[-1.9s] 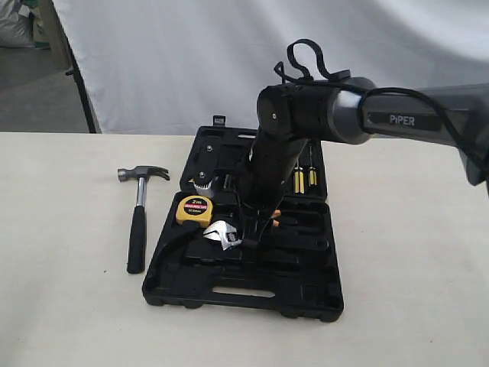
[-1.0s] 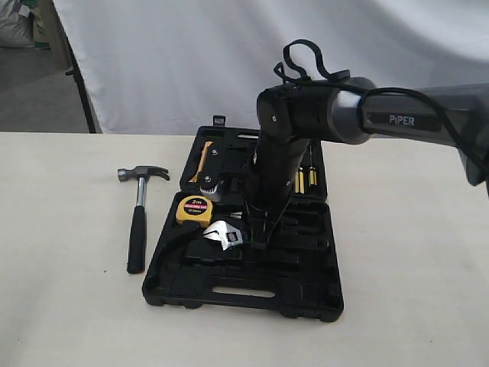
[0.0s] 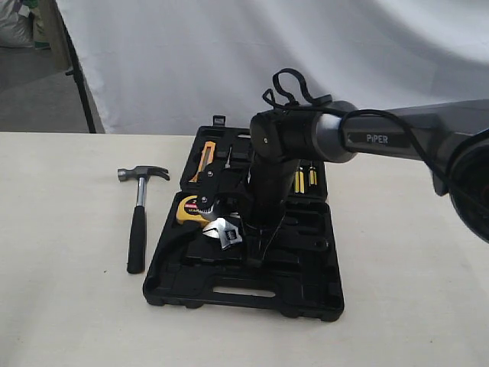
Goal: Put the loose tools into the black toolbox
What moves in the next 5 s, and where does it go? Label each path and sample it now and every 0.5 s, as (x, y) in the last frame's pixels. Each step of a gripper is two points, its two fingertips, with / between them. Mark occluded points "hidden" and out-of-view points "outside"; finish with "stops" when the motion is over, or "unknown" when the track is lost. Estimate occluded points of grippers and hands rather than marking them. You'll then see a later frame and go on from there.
claw hammer with black handle: (139, 215) (139, 215) (139, 215) (139, 215) (139, 215) (139, 215) (139, 215) (139, 215) (138, 215) (126, 223) (84, 265)
adjustable wrench: (259, 239) (252, 237) (251, 240) (250, 243) (250, 246) (249, 246) (249, 246) (249, 246) (249, 246) (251, 246) (257, 247)
robot's right gripper: (253, 247)/(254, 233) (245, 245)/(247, 231) (246, 250)/(249, 236) (244, 255)/(250, 224) (240, 192)/(243, 183) (219, 237)/(219, 237) (208, 201)/(208, 201) (141, 209)/(142, 208) (97, 226)/(138, 202) (117, 234)/(141, 220) (77, 297)/(95, 284)

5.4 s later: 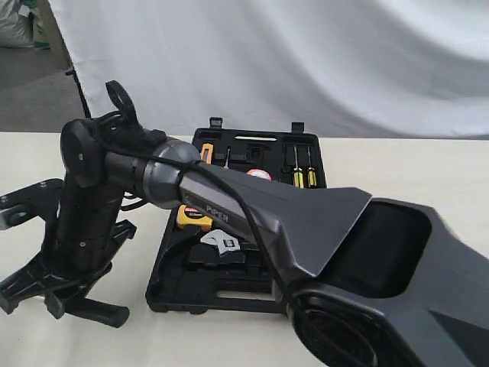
claw hammer with black handle: (61, 300) (114, 355) (128, 364) (128, 364) (126, 364) (124, 364) (123, 364) (127, 365) (152, 356) (225, 305) (277, 251)
robot's right gripper: (49, 312)/(69, 299) outside outside outside (105, 359)/(148, 312) outside/(116, 329) outside/(118, 330) (98, 360)/(107, 346) (104, 363)/(114, 347) (192, 263)/(201, 251) (226, 226)/(232, 215)

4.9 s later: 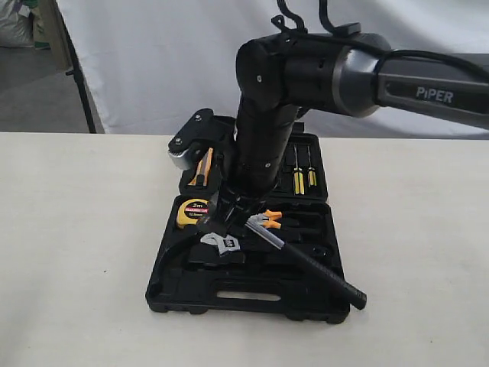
claw hammer with black handle: (285, 248) (245, 266) (245, 268) (244, 266) (244, 264) (244, 266) (244, 269) stops
robot's right gripper: (238, 220)/(243, 210) (189, 259)/(192, 248) (195, 264)/(197, 252) (194, 264)/(196, 252) (184, 272)/(190, 229) (207, 259)/(207, 259) (212, 265)/(212, 265) (190, 248)/(190, 248) (200, 273)/(200, 273) (213, 228)/(213, 228) (266, 264)/(266, 264)

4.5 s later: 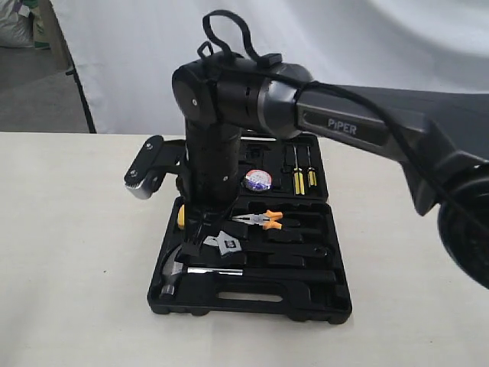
robot's right gripper: (213, 228)/(213, 228) (266, 264)/(266, 264) (269, 274)/(269, 274) (195, 238)/(195, 238) (178, 258)/(178, 258) (194, 159)/(194, 159) (280, 195)/(280, 195) (350, 213)/(350, 213) (366, 245)/(366, 245) (403, 307)/(403, 307) outside

